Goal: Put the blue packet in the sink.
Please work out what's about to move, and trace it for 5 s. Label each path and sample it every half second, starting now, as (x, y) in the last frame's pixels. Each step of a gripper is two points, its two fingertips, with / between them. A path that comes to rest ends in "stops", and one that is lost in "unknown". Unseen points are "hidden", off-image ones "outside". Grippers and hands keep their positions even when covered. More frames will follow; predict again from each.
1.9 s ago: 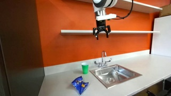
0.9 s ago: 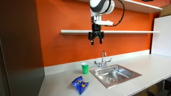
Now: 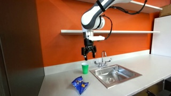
blue snack packet: (80, 85) (80, 85) (80, 85) (80, 85) (80, 85) (80, 85) (80, 85) (80, 85) (79, 84) (79, 79) (79, 75)
gripper: (94, 57)/(87, 60) (89, 64)/(83, 67) (89, 71)/(83, 75) (89, 76)/(83, 80) (87, 78)/(81, 83) (85, 81)/(78, 86) (85, 82)/(78, 87) (83, 84)/(79, 87) (82, 84)/(81, 85) (81, 82)/(81, 82) (81, 75)/(81, 75)

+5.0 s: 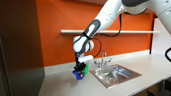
blue snack packet: (79, 75) (85, 69) (94, 66) (102, 65) (106, 69) (110, 72) (110, 77) (111, 80) stops
gripper: (81, 75)/(81, 75) (86, 69)/(86, 69) (95, 66)/(95, 66) (104, 65)/(104, 65) (110, 67)/(109, 67) (111, 73)/(111, 73) (112, 79)/(112, 79) (113, 82)/(112, 82) (113, 82)/(112, 83) (112, 75)/(106, 77) (110, 70)/(103, 71)

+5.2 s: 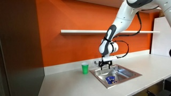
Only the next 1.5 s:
gripper: (109, 68)/(102, 70) (111, 67)/(104, 68) (115, 65)/(108, 68) (117, 64)/(109, 67)

